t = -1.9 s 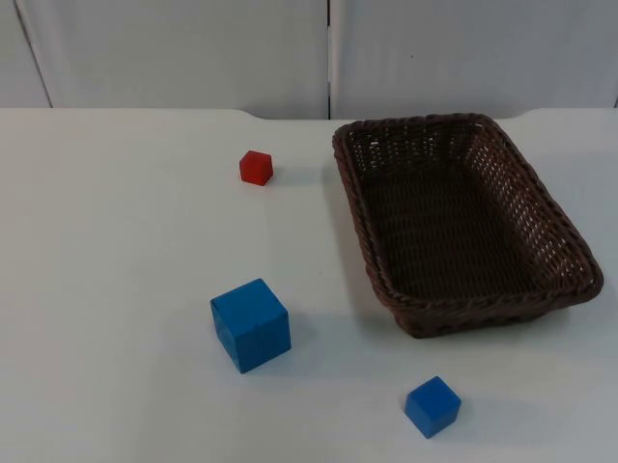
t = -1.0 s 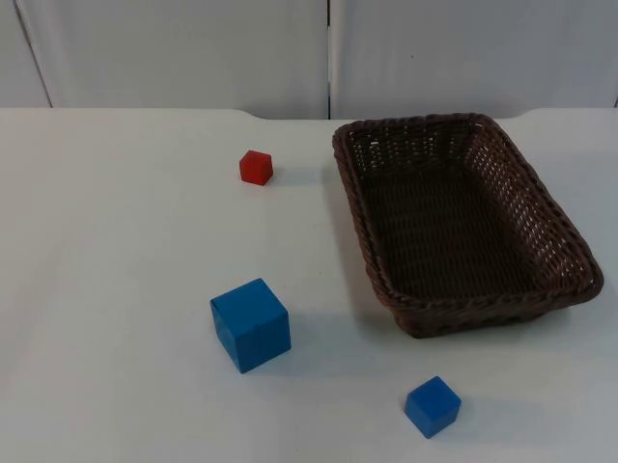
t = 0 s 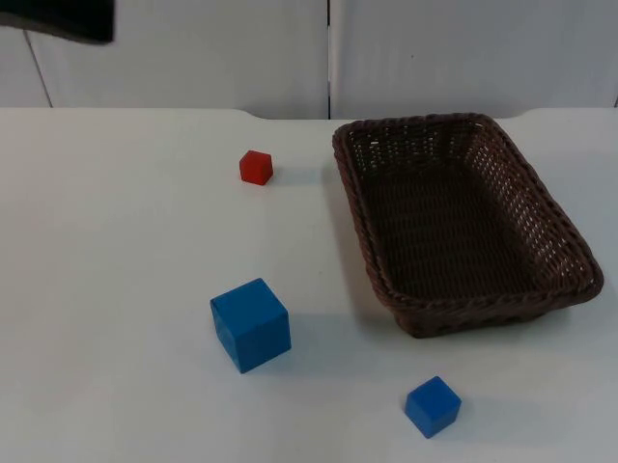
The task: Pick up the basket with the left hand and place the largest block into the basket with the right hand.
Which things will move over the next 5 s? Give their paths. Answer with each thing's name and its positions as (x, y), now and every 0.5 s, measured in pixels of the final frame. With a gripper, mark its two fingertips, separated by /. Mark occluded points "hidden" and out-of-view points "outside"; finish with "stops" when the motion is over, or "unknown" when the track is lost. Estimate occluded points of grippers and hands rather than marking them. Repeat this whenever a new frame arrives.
brown wicker basket: (463, 223) (463, 223) (463, 223) (463, 223) (463, 223) (463, 223) (463, 223) (460, 221) (452, 216) (451, 156) (330, 112)
left gripper: (0, 48)/(110, 27) (115, 137)/(232, 119) (166, 135)/(278, 117) (207, 128)/(309, 106) (246, 154)/(345, 131) (284, 187)/(381, 164) (319, 215)/(405, 194) (341, 223)/(382, 212) (348, 210)/(370, 206) (346, 141)/(367, 141) (237, 94)/(259, 96)

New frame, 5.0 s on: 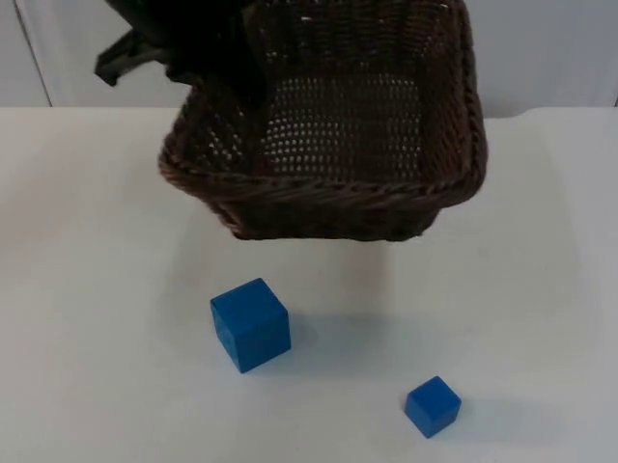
brown wicker basket: (330, 112) (236, 90) (188, 95) (172, 100) (176, 102) (174, 108) (172, 109) (169, 110) (167, 111) stops
left gripper: (237, 94)/(259, 96) (153, 39)/(176, 41) (84, 40)/(109, 39) (57, 45)/(83, 43) (60, 48)/(86, 46) (61, 54)/(87, 52) (60, 54)/(86, 52) stops
right gripper: outside outside outside outside outside outside outside (609, 186)/(615, 180) (459, 271)/(466, 262) (351, 318)/(360, 310) (262, 393)/(274, 384)

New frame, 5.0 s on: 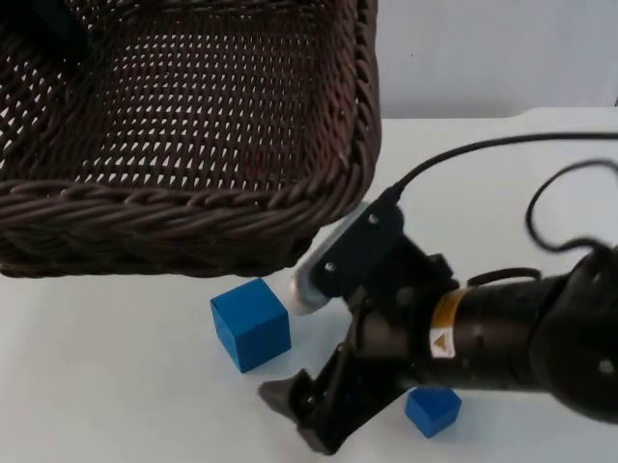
large blue cube: (250, 325) (250, 325) (252, 324) (254, 323) (283, 333) (331, 336) (426, 306) (548, 243) (616, 172) (616, 43) hidden
right gripper: (262, 393)/(274, 384) (201, 370)/(288, 307) (213, 357)/(282, 308) (225, 343)/(275, 309) (259, 354)/(304, 318) (308, 360)/(352, 321) (400, 330)/(443, 291) (524, 265)/(563, 226) (616, 226)/(616, 187) outside outside

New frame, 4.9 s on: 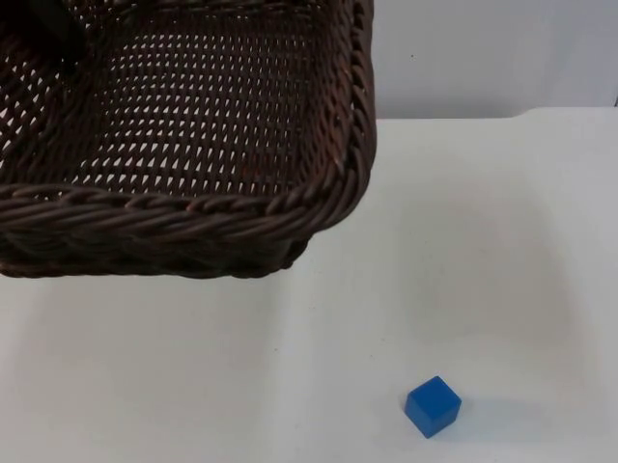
brown wicker basket: (159, 114) (159, 114) (159, 114) (159, 114) (156, 118) (154, 119) (155, 119) (156, 119) (157, 134) (166, 130) (183, 175)
large blue cube: hidden hidden hidden (236, 0) (233, 18) (232, 20) (233, 21) (234, 22) (238, 36) (239, 37) (248, 105)
left gripper: (53, 56)/(79, 54) (53, 56)/(79, 54) (53, 56)/(79, 54) (53, 56)/(79, 54) (53, 58)/(79, 56) (52, 59)/(78, 57) (52, 59)/(78, 57) (53, 59)/(79, 57) (55, 73)/(81, 71) (66, 77)/(92, 75) (101, 137)/(123, 137)
right gripper: outside outside outside (218, 8)/(263, 0) (214, 34)/(260, 0) outside outside outside outside outside outside

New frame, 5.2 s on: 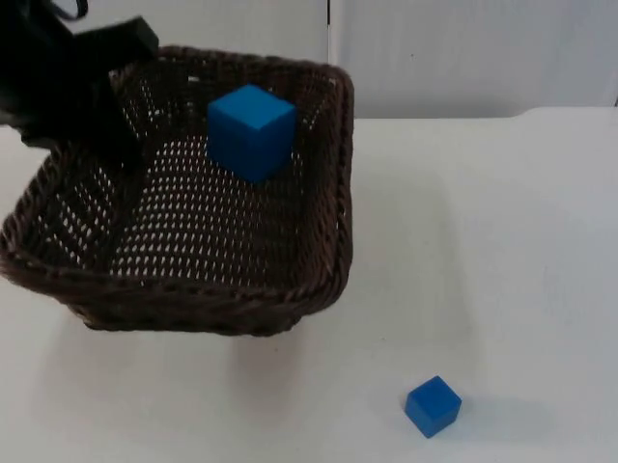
brown wicker basket: (190, 193) (199, 269) (209, 289) (213, 304) (209, 312) stops
large blue cube: (251, 132) (257, 212) (260, 231) (261, 245) (261, 249) stops
left gripper: (115, 161)/(136, 162) (129, 237)/(151, 239) (137, 262)/(158, 265) (139, 278)/(162, 281) (130, 280)/(160, 284) (113, 271)/(184, 259) (82, 158)/(158, 143) (52, 45)/(131, 26) outside outside outside

